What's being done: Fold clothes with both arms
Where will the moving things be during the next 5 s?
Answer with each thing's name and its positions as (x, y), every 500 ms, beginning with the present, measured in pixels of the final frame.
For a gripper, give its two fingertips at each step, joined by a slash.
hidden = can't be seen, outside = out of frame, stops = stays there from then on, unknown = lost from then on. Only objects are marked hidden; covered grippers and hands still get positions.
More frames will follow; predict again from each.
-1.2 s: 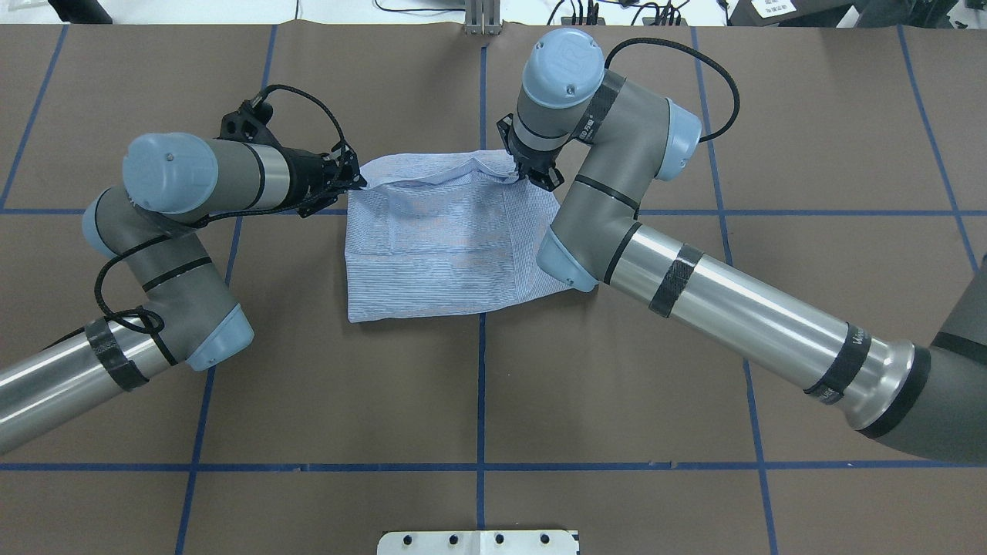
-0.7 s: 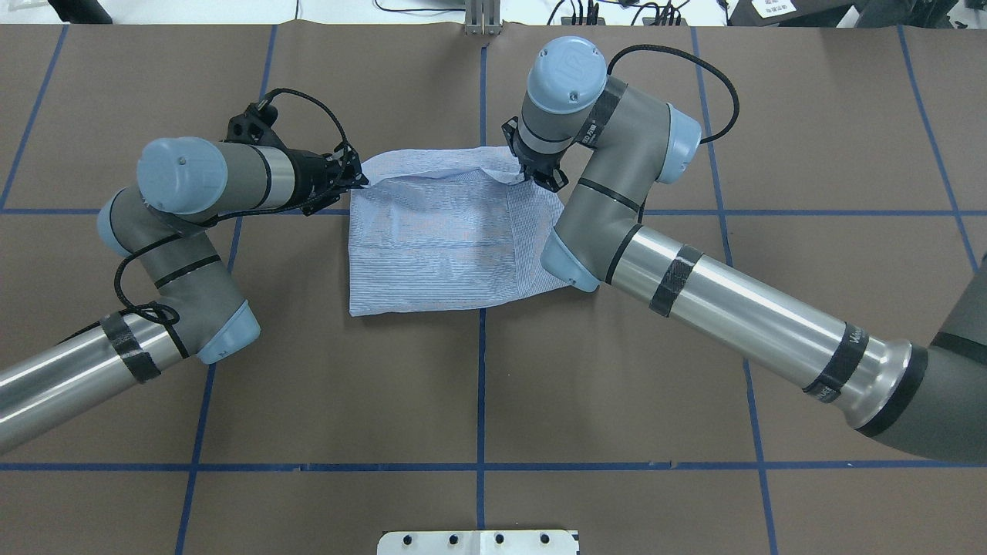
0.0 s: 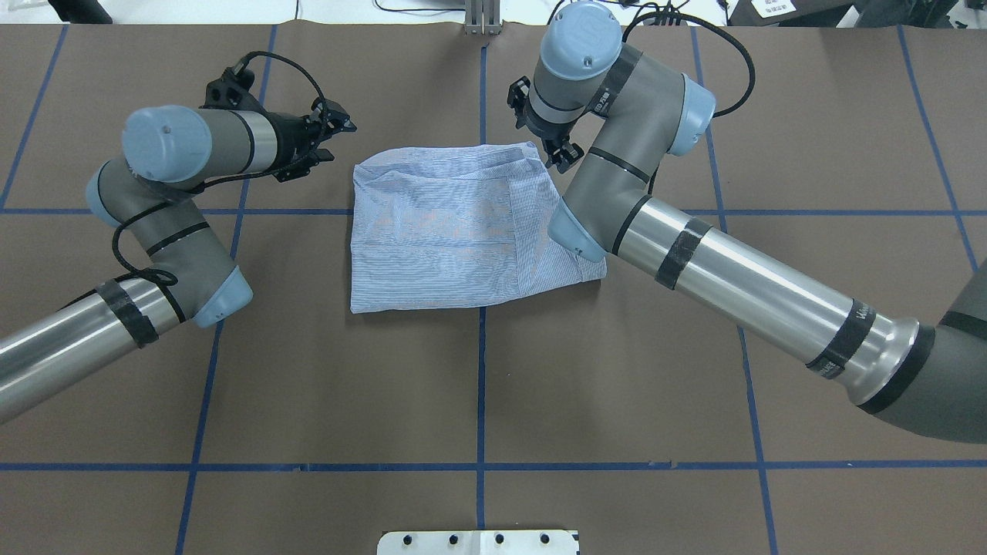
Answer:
robot's left gripper: (333, 155)/(353, 129) (302, 134)/(326, 112) (179, 126)/(208, 119) (30, 133)/(58, 139) outside outside outside outside outside outside outside
robot's right gripper: (523, 129)/(549, 162) (536, 103)/(573, 143) (649, 102)/(697, 129) (824, 109)/(878, 118) (963, 150)/outside (982, 161)/outside (985, 170)/outside outside outside outside outside

